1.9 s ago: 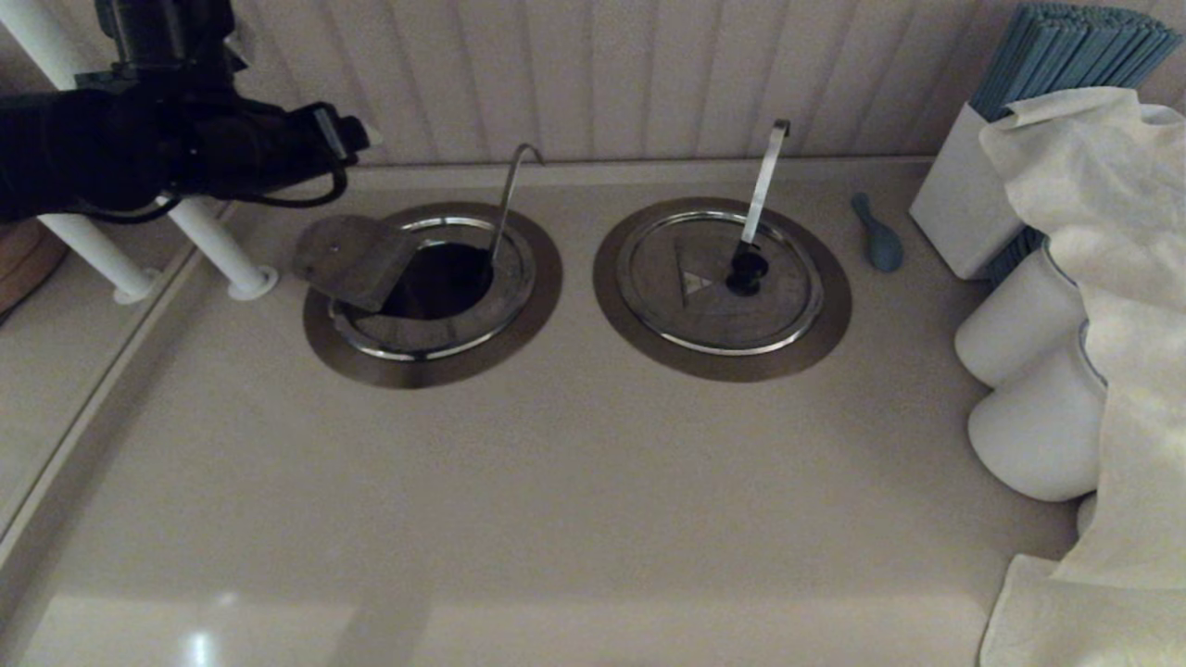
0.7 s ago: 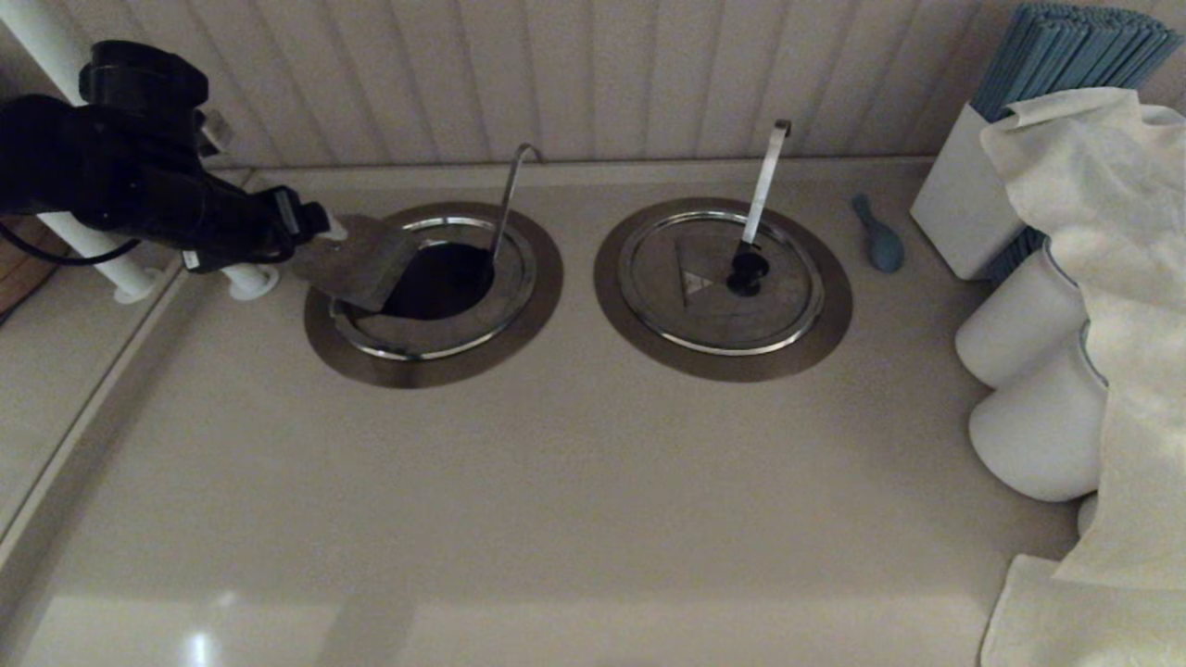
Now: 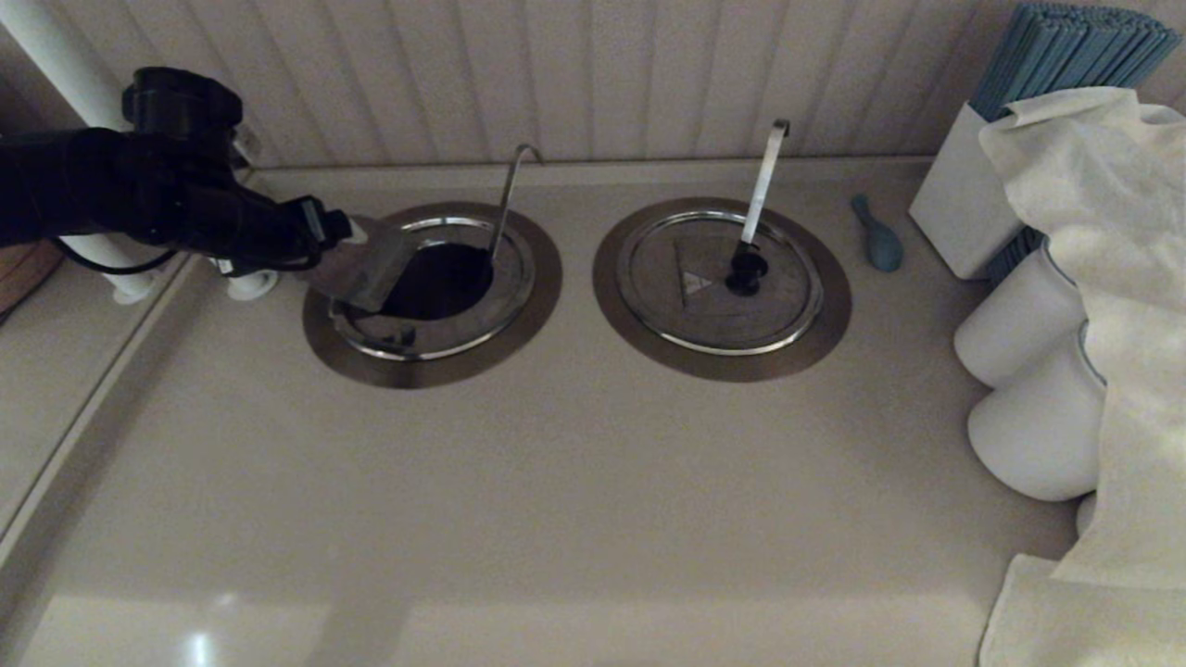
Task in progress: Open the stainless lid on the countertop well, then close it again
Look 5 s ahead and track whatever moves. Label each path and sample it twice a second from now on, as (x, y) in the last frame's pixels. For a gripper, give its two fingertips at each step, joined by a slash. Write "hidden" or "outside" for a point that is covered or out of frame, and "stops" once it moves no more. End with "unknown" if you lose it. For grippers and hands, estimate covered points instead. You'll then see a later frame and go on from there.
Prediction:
hinged stainless lid with black knob: (356, 261) (356, 261) (358, 255) (360, 252) (361, 252) (365, 249) (371, 246) (378, 245) (382, 243) (386, 243) (404, 253)
robot's left gripper: (279, 264)/(363, 240) (297, 264)/(379, 240) (304, 252)/(386, 224) (310, 246)/(393, 217) (315, 247)/(398, 219) (321, 251)/(405, 223) (342, 260)/(424, 234) (355, 265)/(437, 241) (354, 261)/(438, 236) (361, 260)/(445, 235) (370, 263)/(455, 239)

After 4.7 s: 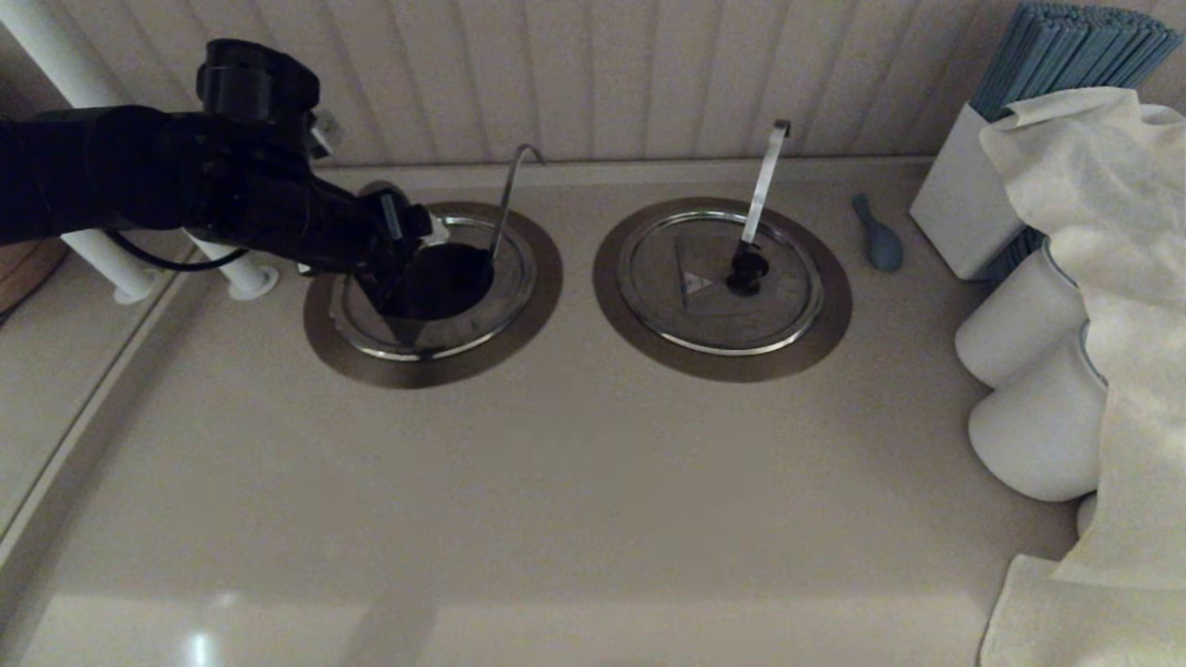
hinged stainless lid with black knob: (387, 243) (419, 263) (447, 280) stops
robot's left gripper: (363, 261)/(448, 237) (368, 263)/(454, 240) (372, 261)/(458, 238) (403, 245)/(489, 222) (362, 211)/(448, 199) (202, 173)/(206, 172) outside outside outside outside outside

